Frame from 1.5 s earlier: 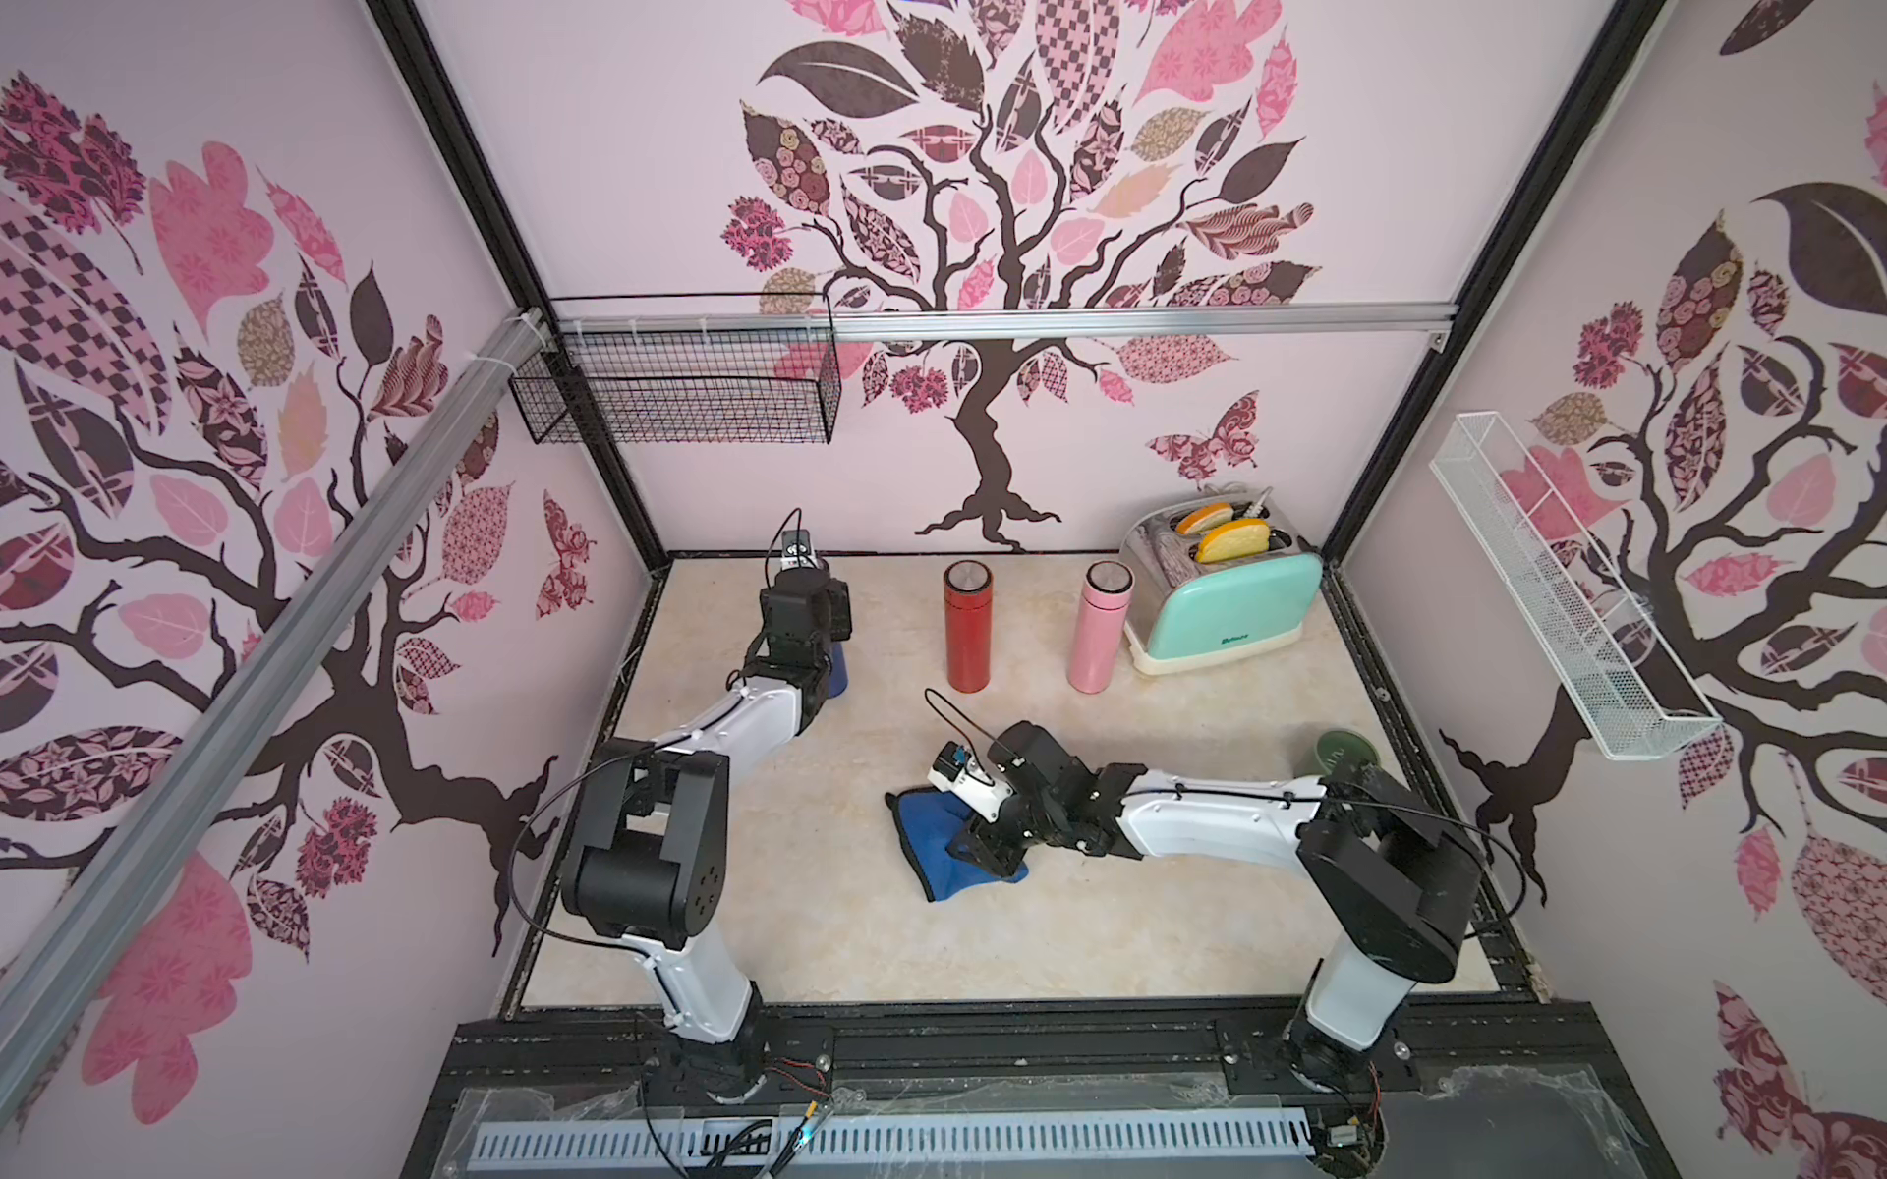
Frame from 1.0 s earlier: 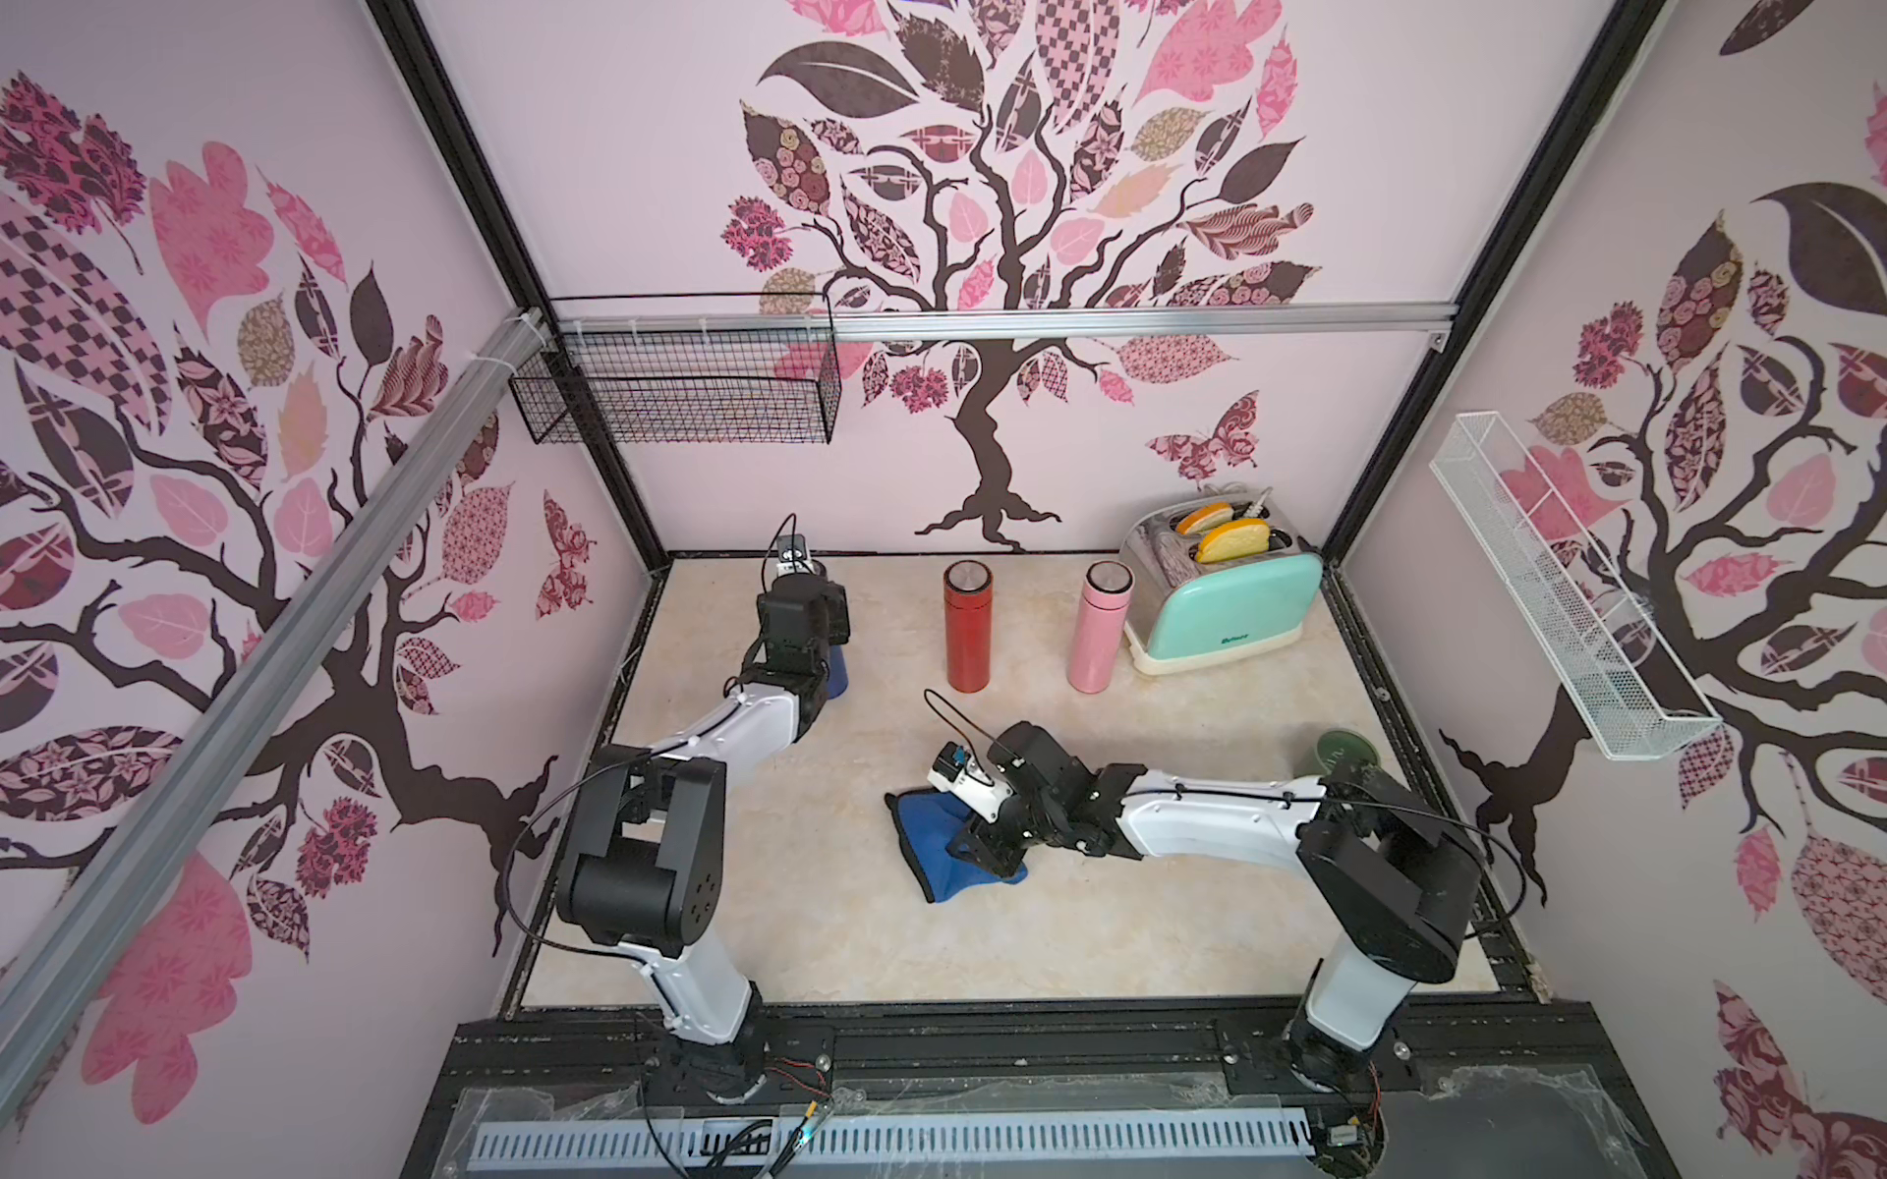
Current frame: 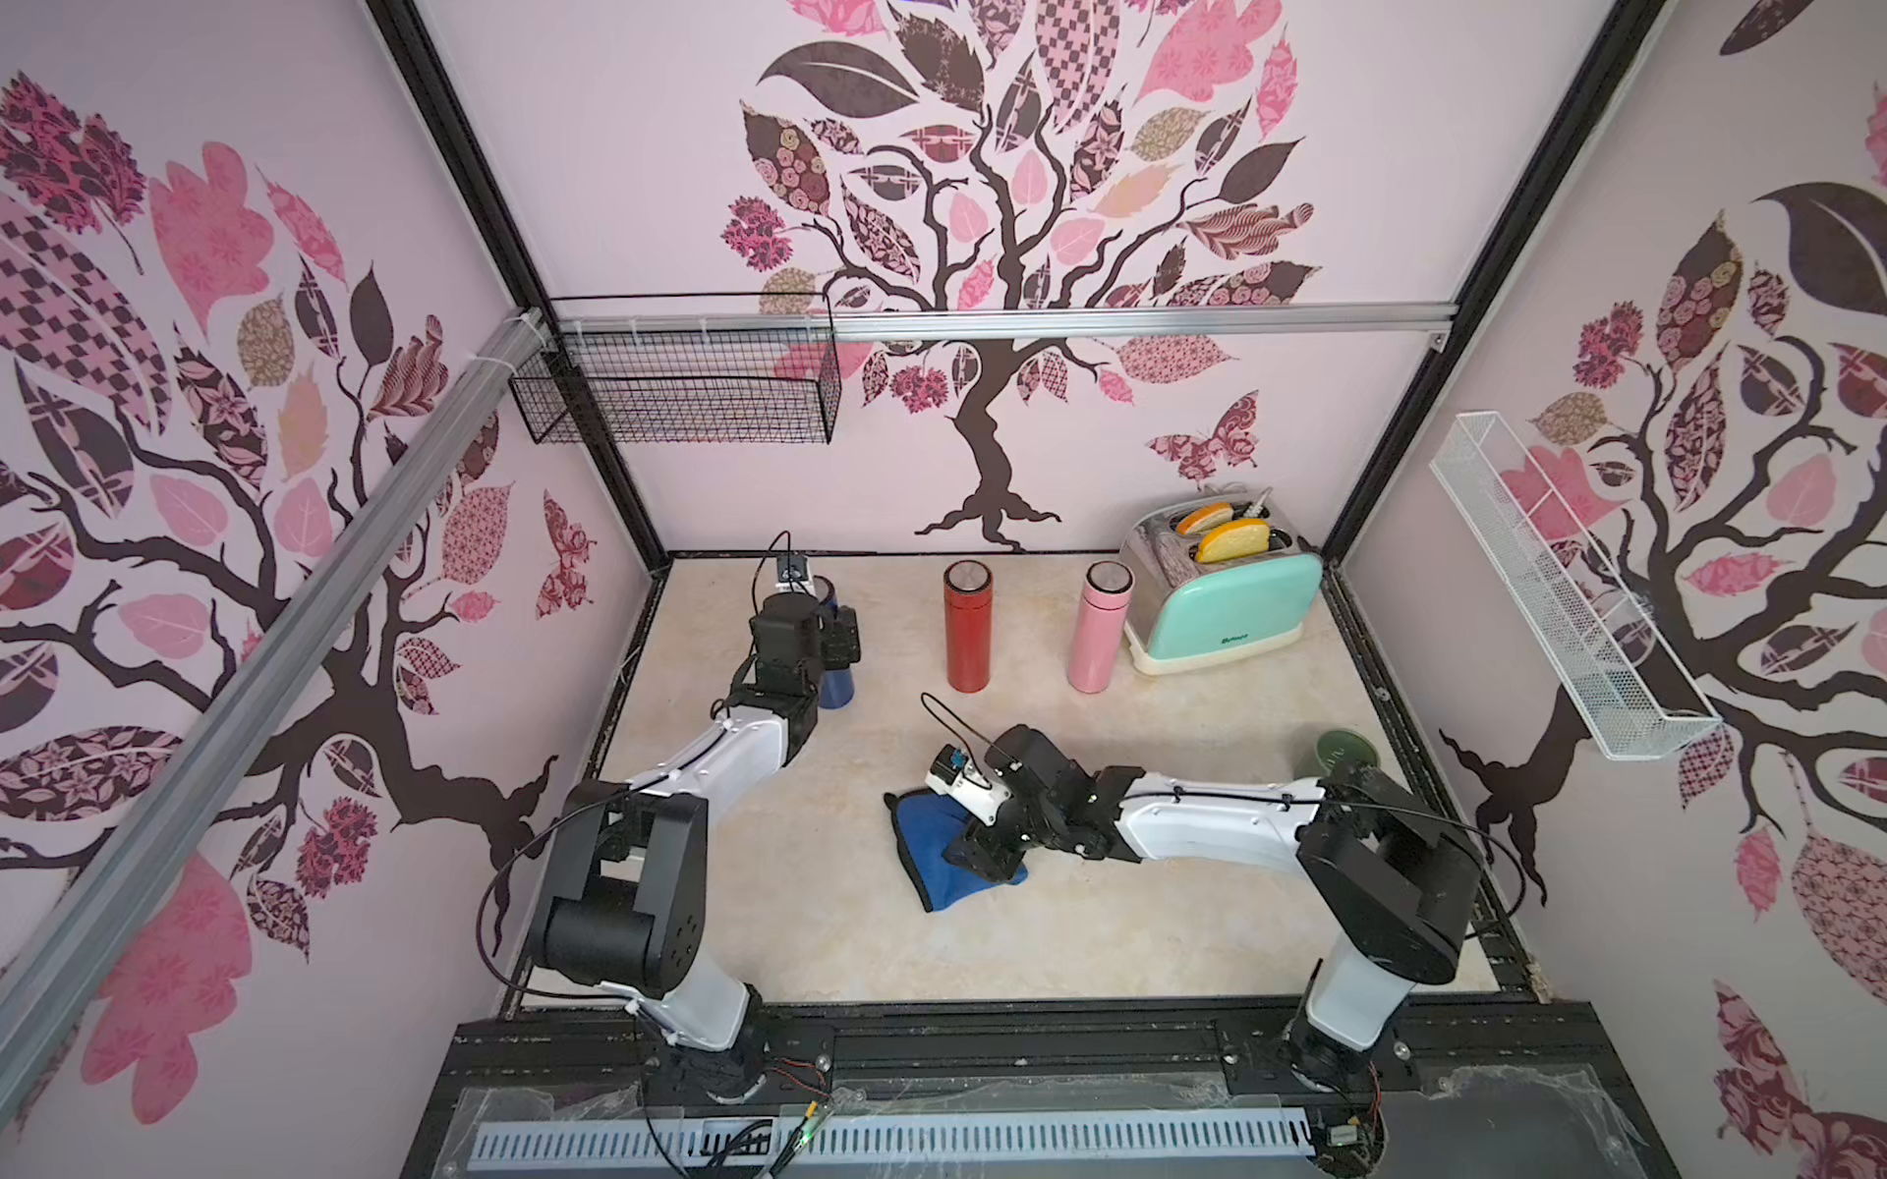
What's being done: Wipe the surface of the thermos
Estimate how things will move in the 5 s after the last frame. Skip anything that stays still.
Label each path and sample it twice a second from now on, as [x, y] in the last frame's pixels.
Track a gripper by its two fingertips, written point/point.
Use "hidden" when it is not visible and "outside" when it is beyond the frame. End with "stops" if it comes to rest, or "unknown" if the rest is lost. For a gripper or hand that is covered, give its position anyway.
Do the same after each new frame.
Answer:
robot's left gripper: [786, 612]/[844, 609] [790, 612]/[862, 612] [793, 600]/[869, 604] [819, 554]/[897, 563] [857, 557]/[931, 573] [912, 546]/[980, 568] [928, 556]/[992, 578] [939, 561]/[1001, 582] [943, 580]/[997, 600] stops
robot's right gripper: [946, 858]/[962, 829] [946, 858]/[964, 827] [948, 862]/[971, 821] [947, 858]/[983, 799] [979, 807]/[1022, 754] [988, 808]/[1032, 757] [991, 823]/[1032, 772] stops

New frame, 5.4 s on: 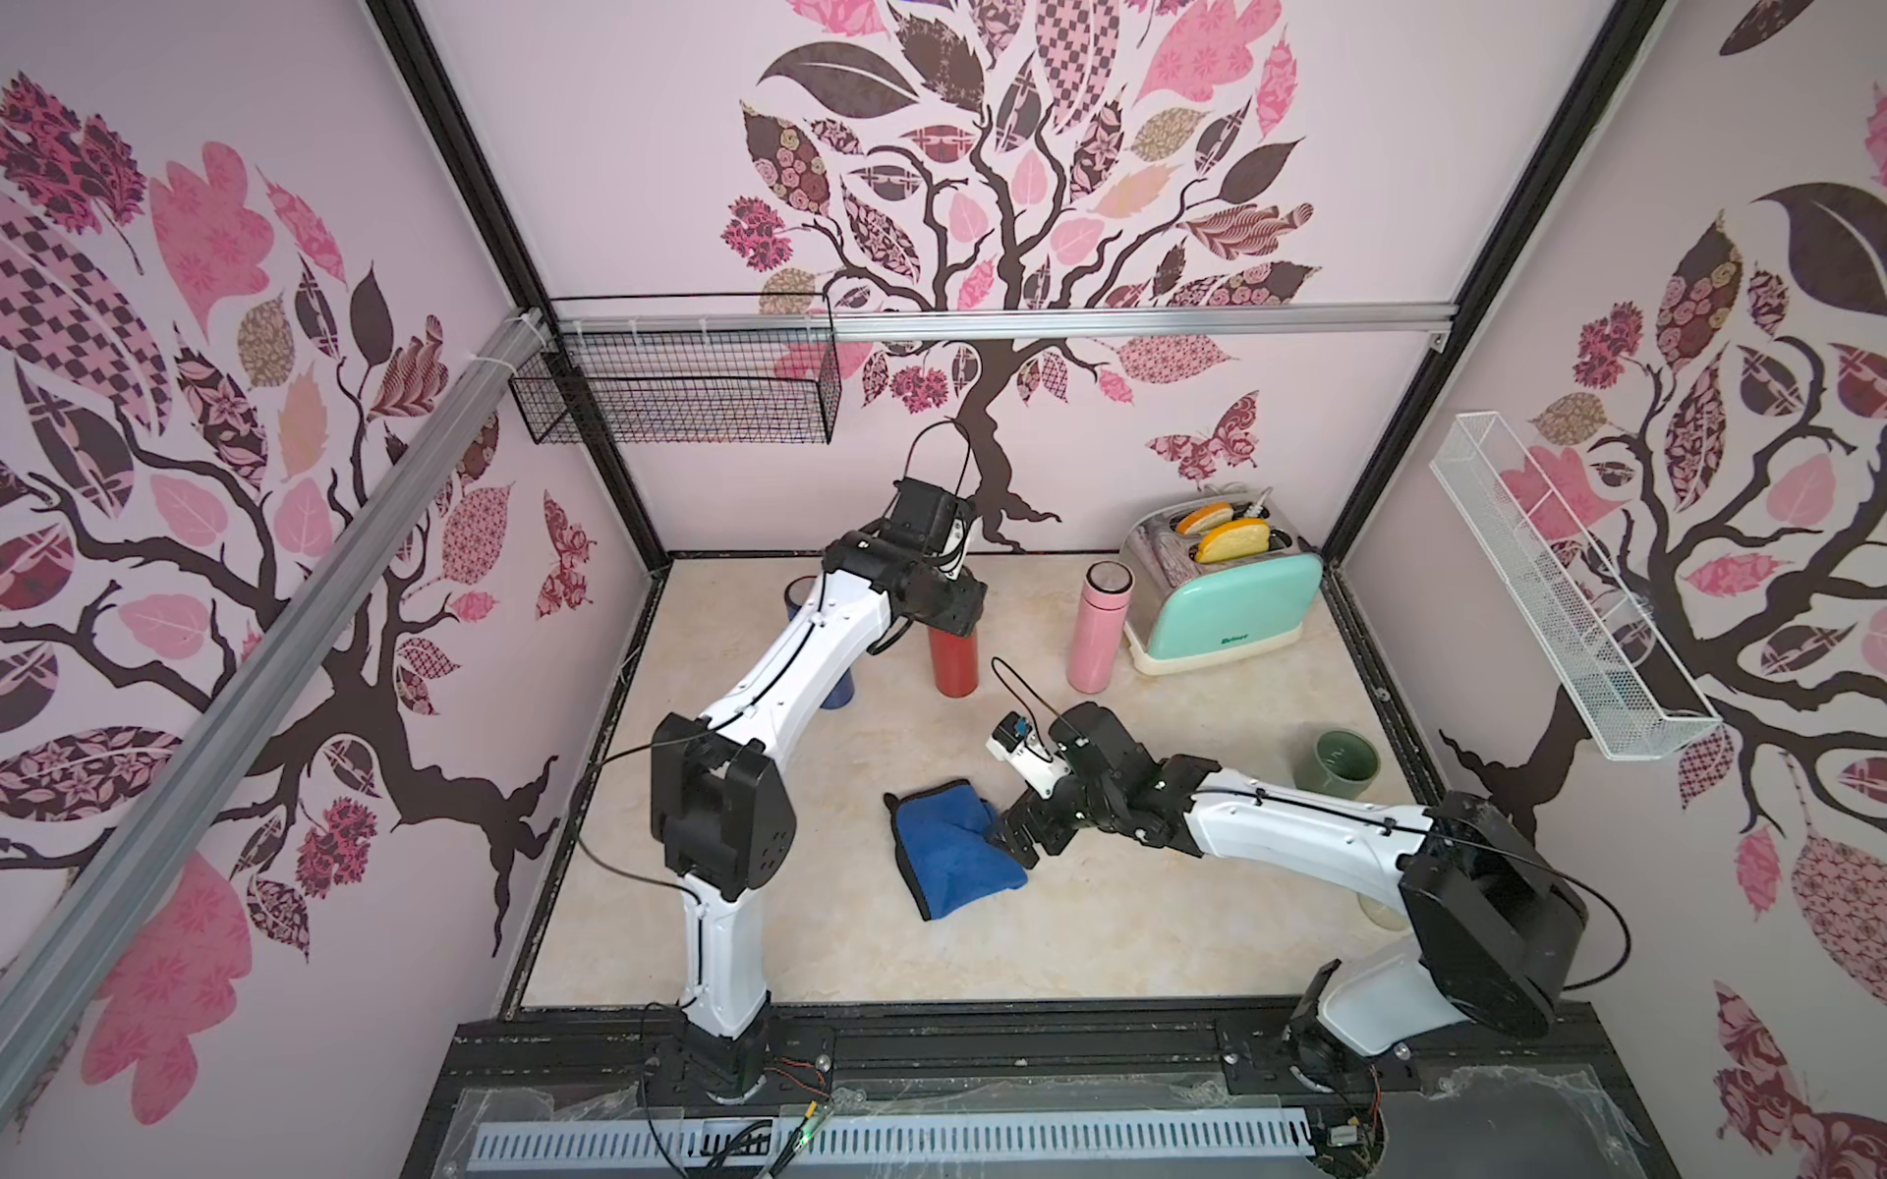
red thermos: [952, 631] [899, 640] [852, 634] [860, 648] [897, 676] [927, 711] [949, 755] [957, 766] stops
blue cloth: [955, 846] [955, 846] [952, 846] [952, 838] [1021, 790] [1048, 757] [1040, 729] [1029, 731] [1024, 746] stops
robot's left gripper: [929, 593]/[971, 608] [870, 607]/[918, 623] [818, 611]/[872, 627] [828, 624]/[881, 640] [871, 648]/[918, 668] [903, 674]/[943, 700] [946, 721]/[978, 757] stops
robot's right gripper: [986, 836]/[1025, 786] [971, 862]/[1005, 810] [944, 862]/[973, 816] [959, 839]/[968, 827] [1031, 792]/[1033, 790] [1053, 756]/[1055, 755] [1042, 718]/[1043, 717] [1024, 719]/[1024, 719] [1007, 748]/[1008, 747] [1008, 788]/[1008, 787] [1004, 729]/[1005, 729]

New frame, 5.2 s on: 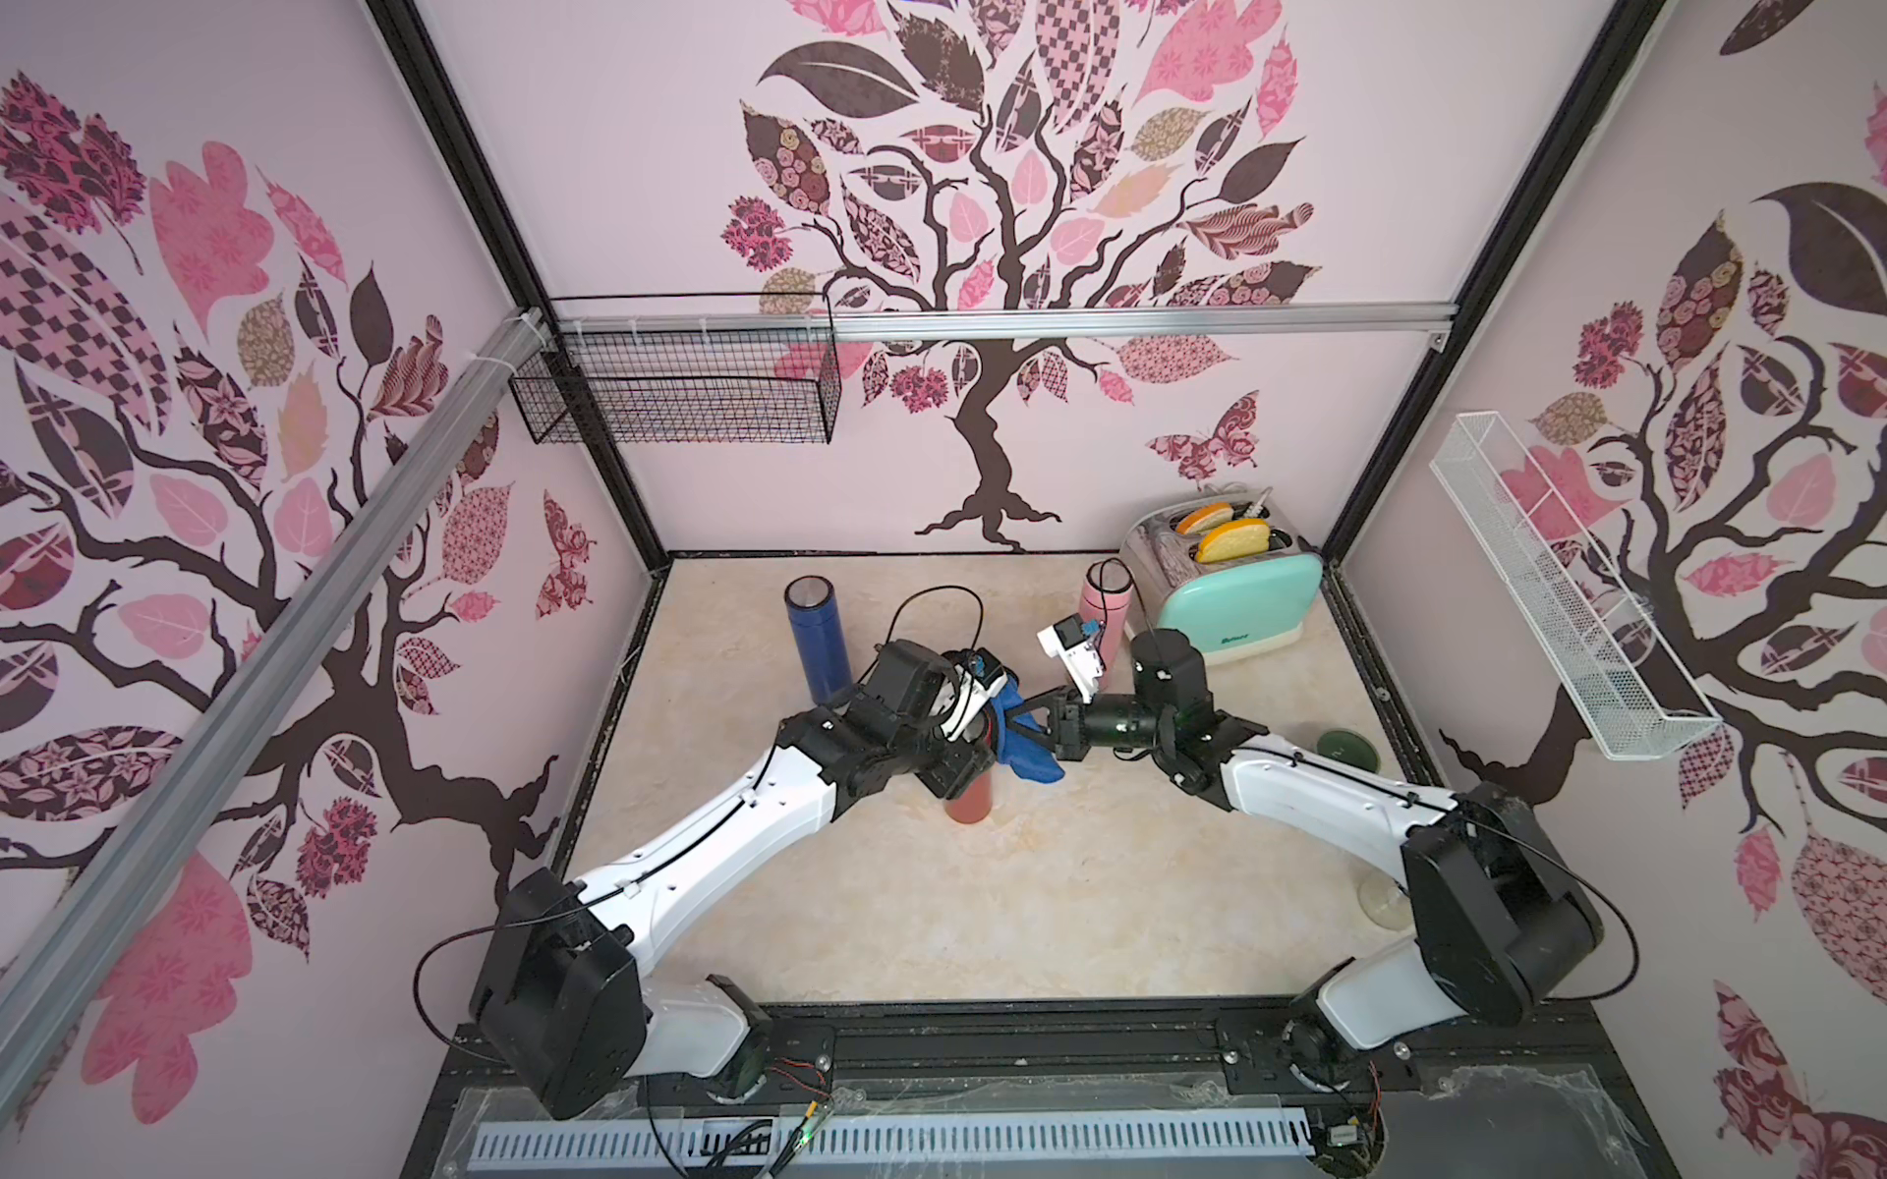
red thermos: [964, 763] [964, 760] [955, 752] [947, 739] [947, 733] [952, 729] [961, 716] [965, 704] [971, 708] stops
blue cloth: [1017, 731] [1014, 784] [1005, 737] [996, 757] [994, 760] [997, 778] [1018, 767] [1013, 759] [982, 746] [965, 757] [961, 768]
robot's left gripper: [956, 725]/[989, 759] [953, 723]/[989, 754] [933, 714]/[976, 733] [915, 708]/[962, 717] [919, 699]/[966, 707] [922, 695]/[969, 703] [935, 679]/[980, 690] [943, 667]/[987, 679] [952, 672]/[995, 685] stops
robot's right gripper: [1001, 718]/[1001, 718] [997, 777]/[998, 776] [993, 731]/[994, 731] [986, 771]/[986, 771] [983, 737]/[984, 736] [984, 783]/[984, 783] [1012, 768]/[1012, 768] [1038, 785]/[1039, 783] [997, 746]/[998, 744] [986, 732]/[986, 730] [986, 780]/[986, 779]

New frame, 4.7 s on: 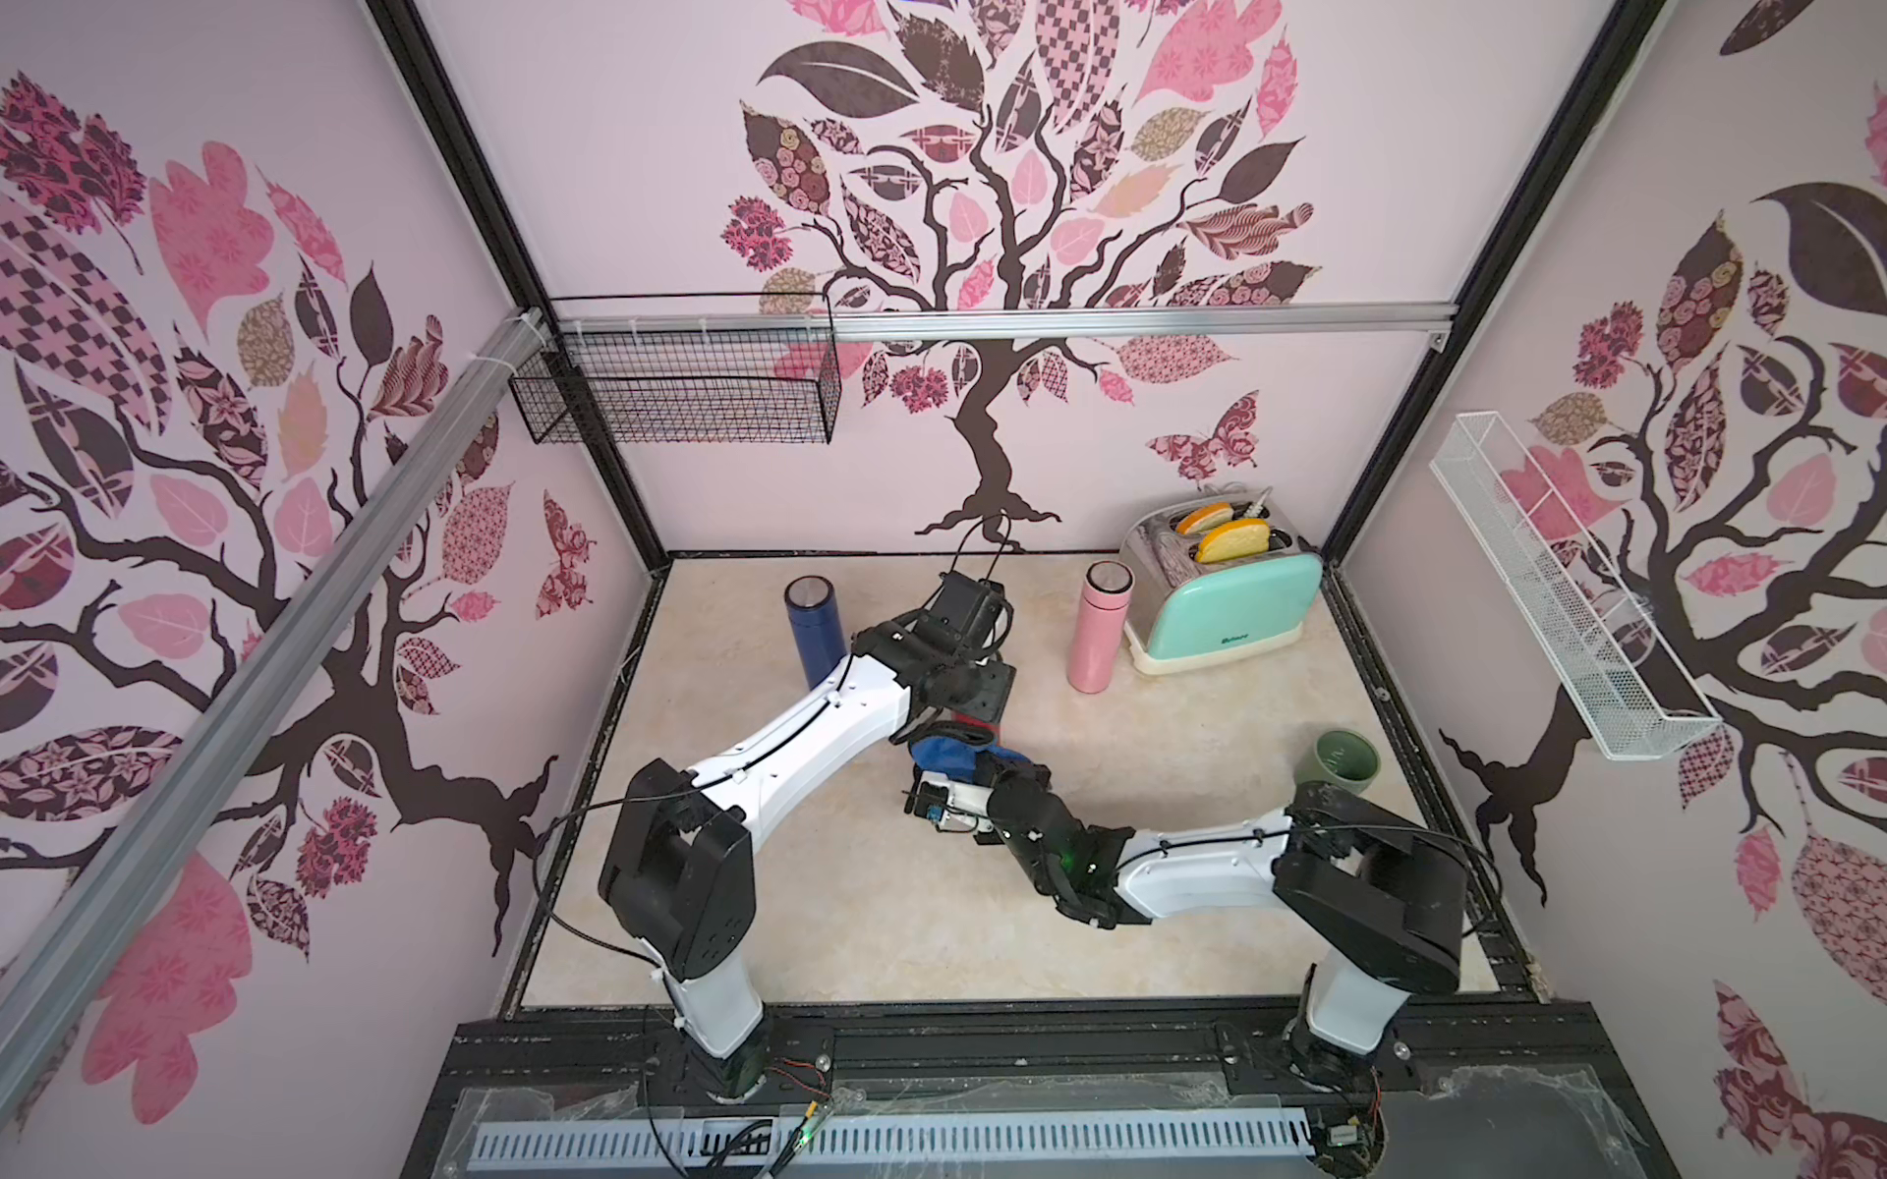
red thermos: [976, 713] [976, 716] [976, 713] [976, 713] [955, 716] [964, 741] [973, 765] [982, 790] stops
blue cloth: [961, 766] [961, 769] [958, 752] [958, 772] [1020, 740] [1023, 753] [1026, 765] [1029, 778] [1026, 787] [1023, 758] [1020, 778]
robot's left gripper: [956, 677]/[999, 693] [955, 680]/[997, 698] [954, 678]/[997, 695] [954, 679]/[997, 696] [929, 683]/[972, 700] [954, 699]/[986, 730] [975, 723]/[991, 768] [980, 744]/[986, 792] [985, 750]/[988, 799] [994, 757]/[994, 809] [999, 759]/[999, 811]
robot's right gripper: [981, 757]/[981, 756] [983, 750]/[984, 749] [977, 724]/[978, 723] [982, 759]/[982, 758] [1052, 742]/[1053, 741] [1044, 695]/[1045, 694] [1020, 721]/[1021, 720] [1007, 758]/[1008, 758] [1001, 772]/[1002, 771] [976, 748]/[976, 747] [978, 767]/[978, 766]

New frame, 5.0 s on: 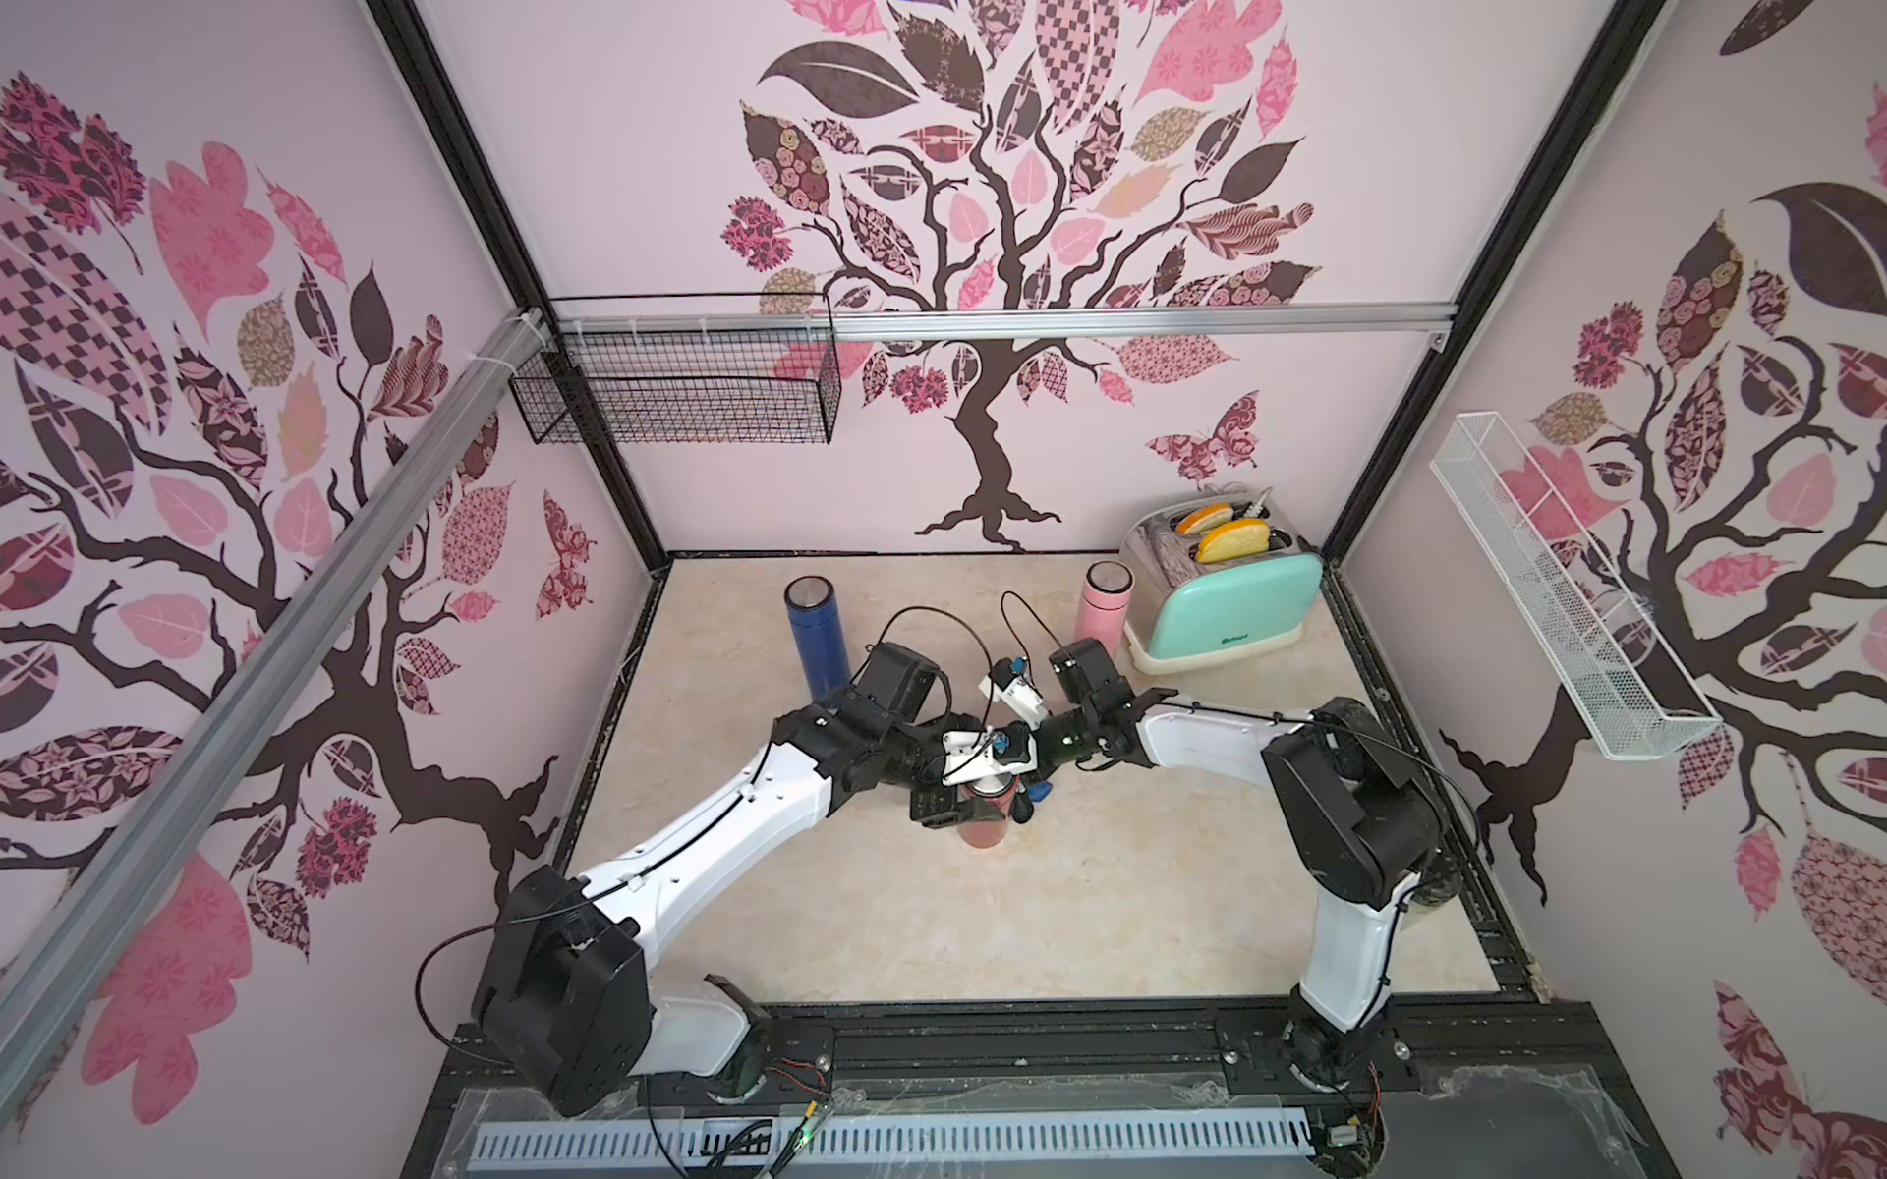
blue cloth: [1020, 778] [1020, 777] [1020, 775] [1023, 773] [1022, 750] [1020, 727] [1010, 722] [983, 718] stops
robot's left gripper: [999, 759]/[999, 811] [1000, 759]/[1001, 811] [997, 746]/[1007, 795] [992, 732]/[1018, 772] [969, 714]/[1004, 748] stops
robot's right gripper: [978, 767]/[978, 766] [959, 756]/[959, 755] [980, 773]/[981, 772] [989, 772]/[990, 772] [1003, 737]/[1004, 736] [1011, 716]/[1012, 715] [1007, 713]/[1008, 713] [964, 707]/[964, 706] [960, 705]/[960, 704] [979, 713]/[980, 712] [958, 695]/[958, 694]

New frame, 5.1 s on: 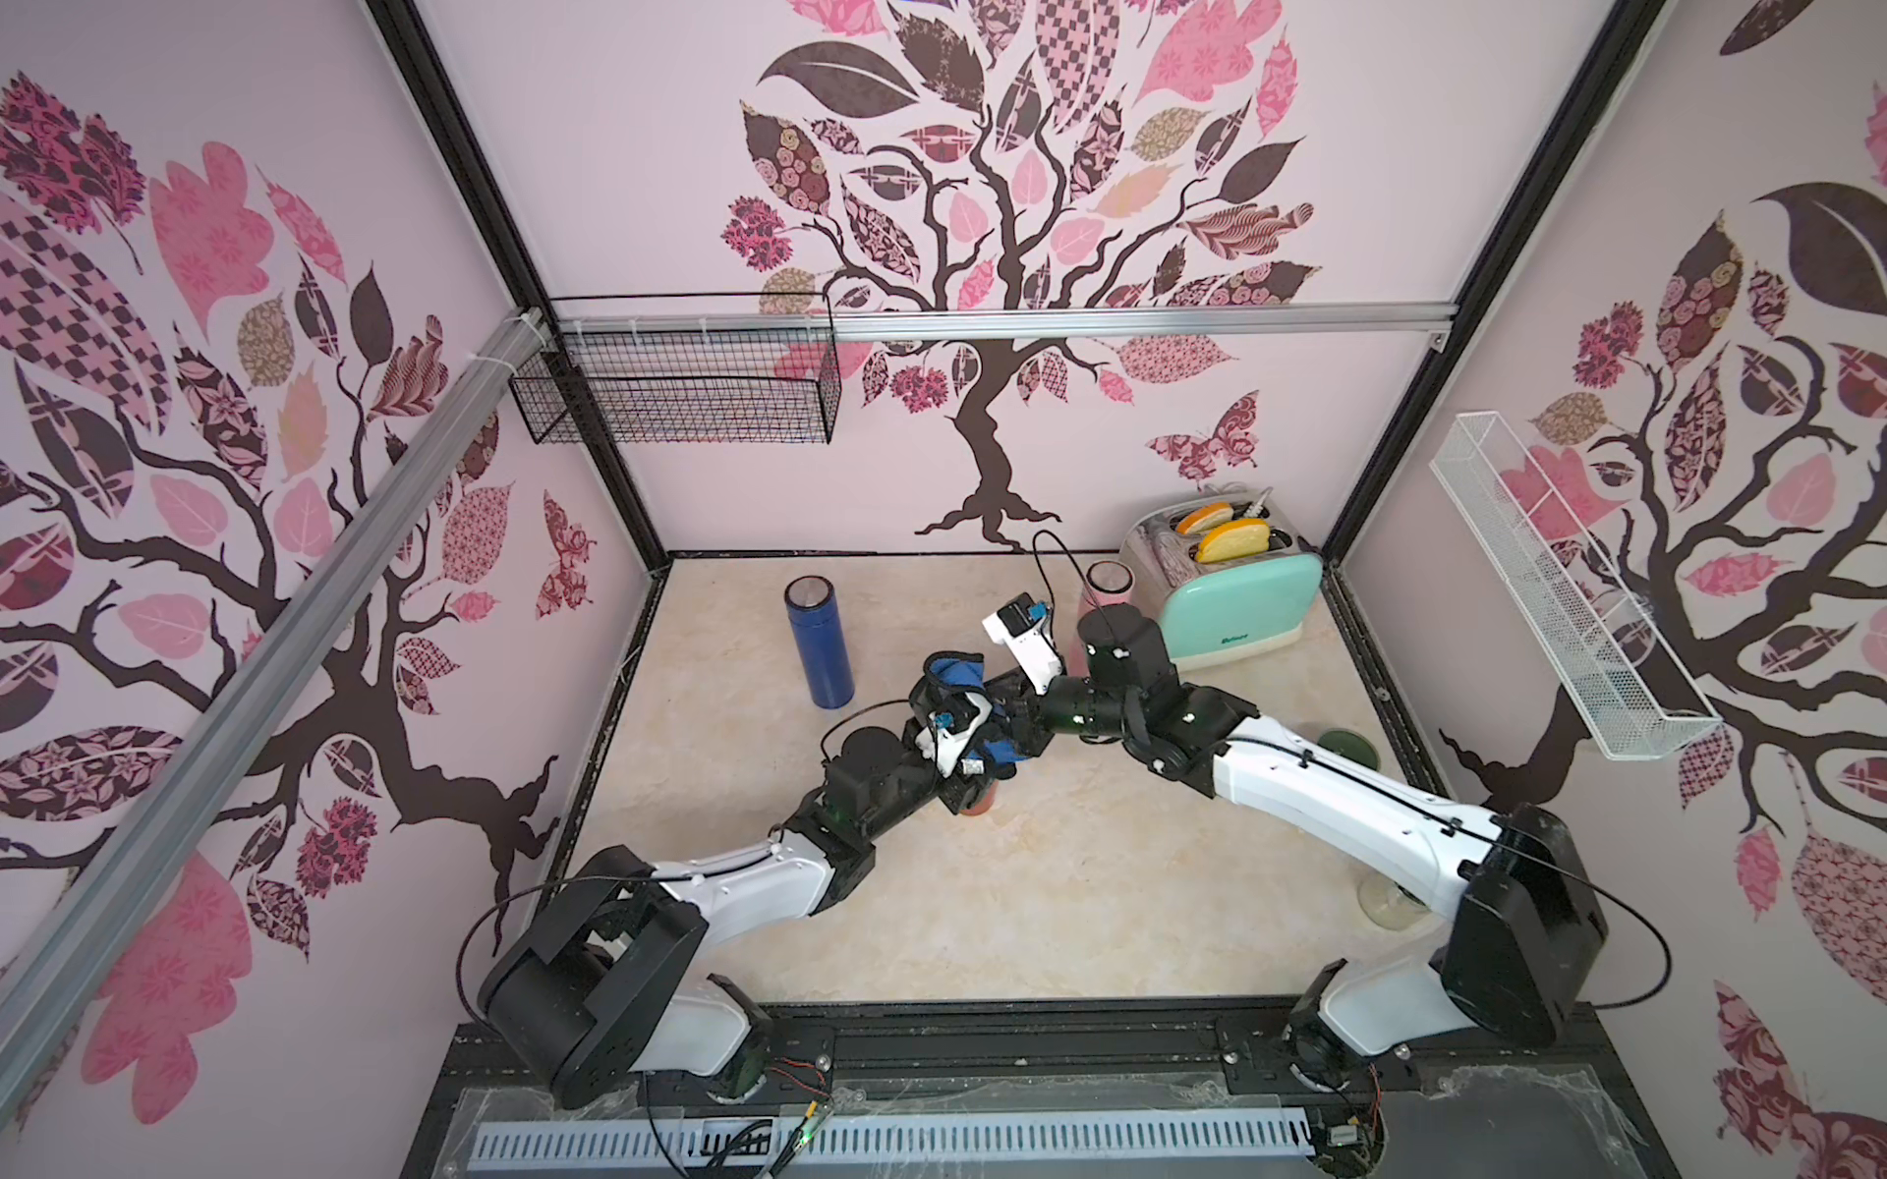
red thermos: [976, 758] [976, 758] [976, 755] [964, 760] [942, 730] [883, 701] stops
blue cloth: [967, 719] [985, 722] [947, 693] [997, 690] [1010, 709] [1006, 732] [1004, 734] [1003, 734] [1005, 717] stops
robot's left gripper: [984, 710]/[1016, 746] [981, 707]/[1014, 743] [974, 705]/[1009, 738] [961, 710]/[997, 741] [915, 683]/[956, 692] [828, 677]/[855, 658] [835, 696]/[849, 670] stops
robot's right gripper: [969, 703]/[970, 702] [981, 702]/[982, 702] [949, 674]/[950, 673] [1001, 684]/[1003, 683] [1016, 698]/[1017, 697] [1009, 721]/[1010, 720] [992, 727]/[993, 726] stops

